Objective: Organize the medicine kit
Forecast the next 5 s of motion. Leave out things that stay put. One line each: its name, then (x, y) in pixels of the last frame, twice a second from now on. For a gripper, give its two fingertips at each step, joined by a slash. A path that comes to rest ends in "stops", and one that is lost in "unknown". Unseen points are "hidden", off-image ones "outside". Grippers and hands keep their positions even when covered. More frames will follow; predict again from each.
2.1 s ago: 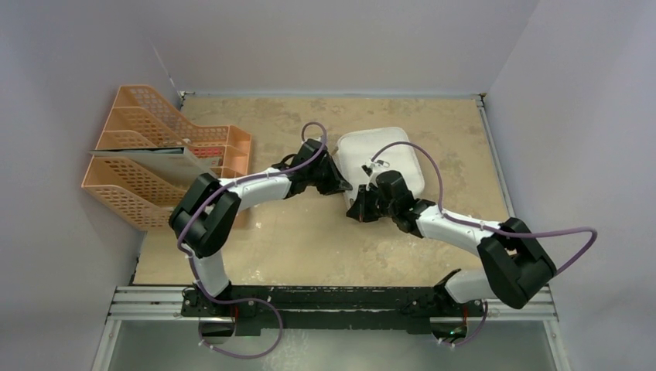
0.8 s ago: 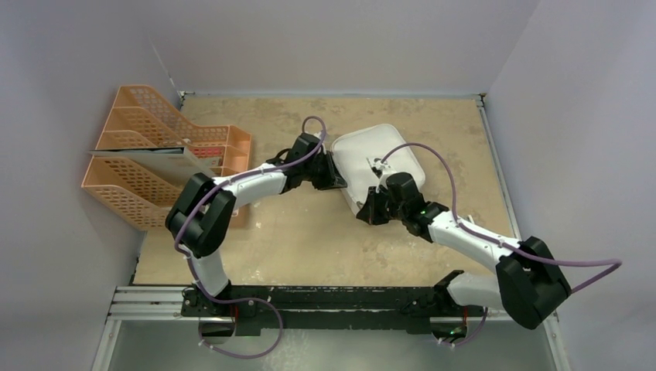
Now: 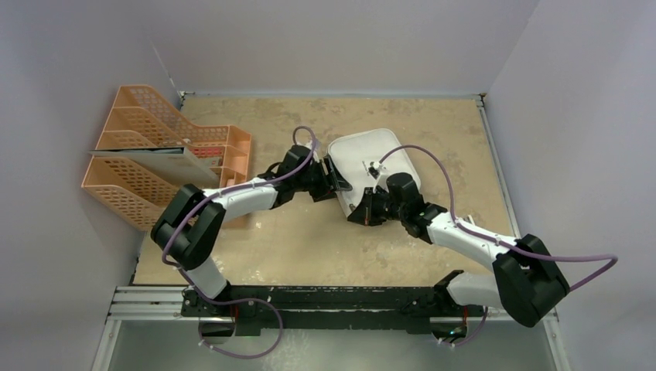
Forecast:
robot's left gripper: (338, 194)/(351, 187) (345, 199)/(349, 197) (345, 196)/(347, 195) (349, 195)/(351, 193) (313, 176)/(319, 173) (322, 178)/(334, 173) (336, 192)/(345, 187) (339, 189)/(341, 188) (344, 190)/(346, 189) (340, 182)/(342, 181) (342, 187)/(348, 185)
robot's right gripper: (348, 218)/(348, 218) (347, 218)/(347, 218) (353, 218)/(353, 218) (359, 217)/(359, 217) (340, 215)/(340, 215) (334, 210)/(334, 210) (334, 210)/(334, 210) (338, 208)/(338, 208) (349, 209)/(349, 209) (362, 225)/(362, 225) (368, 210)/(372, 210)

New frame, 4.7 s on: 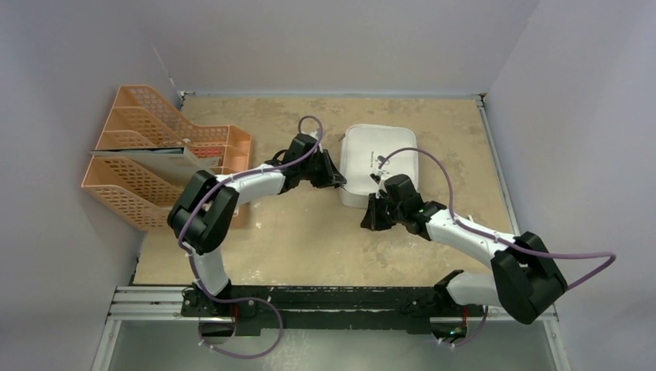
robot's left gripper: (341, 182)/(343, 181) (348, 194)/(354, 192) (355, 199)/(363, 196) (336, 182)/(346, 179) (315, 178)/(325, 174) (311, 186)/(321, 182) (319, 174)/(329, 169) (339, 156)/(349, 152) (346, 156)/(348, 155) (334, 165)/(336, 164) (330, 173)/(334, 171)
robot's right gripper: (362, 224)/(362, 224) (375, 210)/(381, 210) (386, 203)/(392, 204) (362, 204)/(376, 206) (348, 201)/(366, 206) (353, 194)/(363, 199) (384, 200)/(391, 203) (401, 200)/(407, 203) (399, 200)/(405, 202) (388, 195)/(393, 196) (385, 190)/(391, 192)

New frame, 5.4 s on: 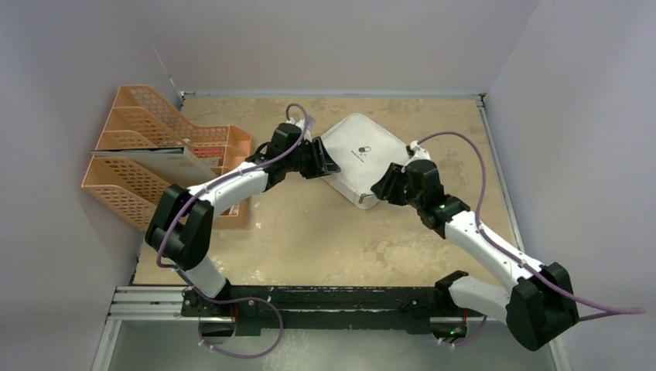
white medicine kit case: (362, 161) (362, 160) (362, 158) (361, 157) (361, 156) (361, 156) (368, 158) (378, 162) stops
robot's left gripper: (331, 172)/(339, 169) (324, 174)/(332, 171) (323, 177)/(331, 173) (323, 178)/(331, 174) (324, 177)/(333, 173) (328, 183)/(339, 175) (341, 185)/(351, 178) (347, 177)/(348, 176) stops
robot's right gripper: (372, 187)/(382, 190) (355, 196)/(370, 198) (355, 198)/(367, 199) (360, 198)/(365, 199) (360, 199)/(360, 199) (357, 200)/(357, 200) (354, 200)/(354, 200) (361, 199)/(361, 199) (371, 202)/(371, 202) (362, 198)/(368, 199) (343, 194)/(360, 199)

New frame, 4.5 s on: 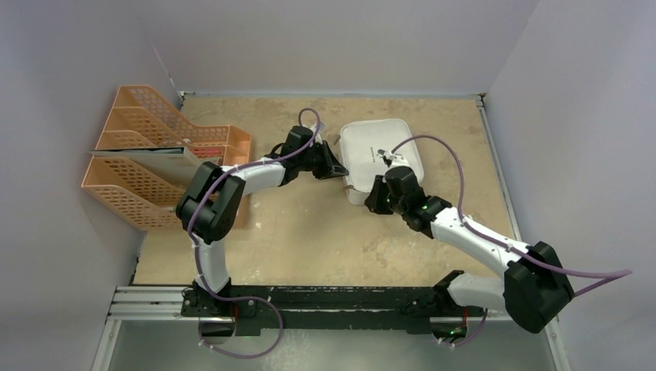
robot's left gripper: (345, 173)/(346, 172) (346, 174)/(347, 173) (346, 175)/(347, 175) (357, 179)/(358, 178) (359, 179)/(361, 179) (327, 160)/(334, 156) (315, 172)/(322, 167) (315, 171)/(322, 167) (329, 179)/(340, 174) (347, 187)/(357, 182) (355, 183)/(356, 183)
robot's right gripper: (366, 202)/(369, 202) (342, 195)/(359, 199) (358, 189)/(372, 195) (374, 185)/(387, 191) (381, 184)/(395, 189) (362, 191)/(380, 196) (370, 193)/(377, 195) (374, 194)/(374, 194) (357, 201)/(357, 201) stops

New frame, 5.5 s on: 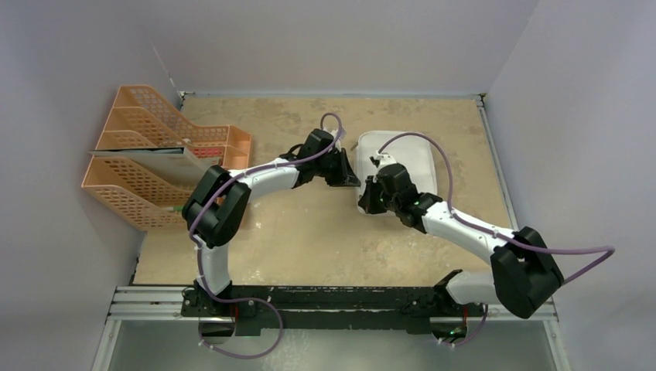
white medicine kit case: (396, 171) (397, 170) (399, 169) (394, 169) (391, 168) (388, 168) (382, 169) (366, 168) (350, 161) stops
robot's left gripper: (356, 182)/(357, 182) (361, 184)/(362, 184) (360, 182)/(362, 181) (353, 170)/(355, 170) (348, 176)/(354, 174) (345, 170)/(357, 168) (350, 169)/(356, 169) (330, 183)/(335, 183) (332, 188)/(341, 185) (320, 167)/(334, 164) (288, 162)/(303, 154)
robot's right gripper: (360, 203)/(360, 203) (368, 207)/(368, 207) (375, 218)/(375, 218) (379, 220)/(383, 220) (371, 198)/(383, 199) (395, 191)/(415, 205) (394, 189)/(411, 203) (378, 190)/(393, 197) (373, 168)/(390, 172) (374, 161)/(397, 162) (341, 191)/(361, 171)

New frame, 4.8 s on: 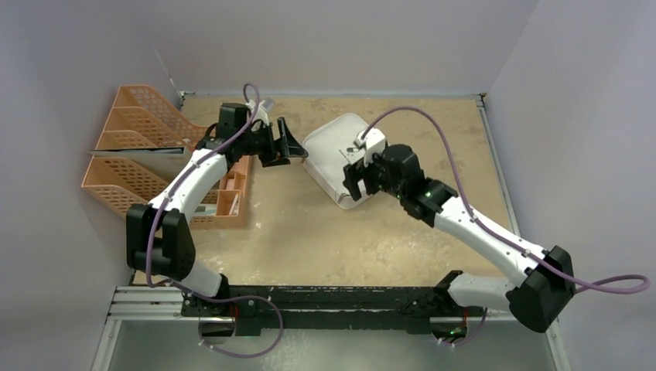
robot's left gripper: (291, 160)/(307, 154) (287, 166)/(301, 158) (288, 172)/(302, 164) (289, 172)/(301, 164) (287, 172)/(301, 165) (286, 173)/(300, 166) (285, 176)/(300, 168) (286, 175)/(301, 166) (299, 186)/(314, 176) (300, 185)/(316, 175) (295, 183)/(309, 172)
robot's right gripper: (343, 182)/(365, 166) (344, 211)/(350, 184) (340, 209)/(340, 186) (335, 195)/(336, 188) (334, 191)/(334, 191) (334, 192)/(334, 192) (334, 191)/(334, 191) (335, 191)/(335, 191) (332, 190)/(337, 189) (338, 188)/(338, 188) (330, 181)/(340, 177)

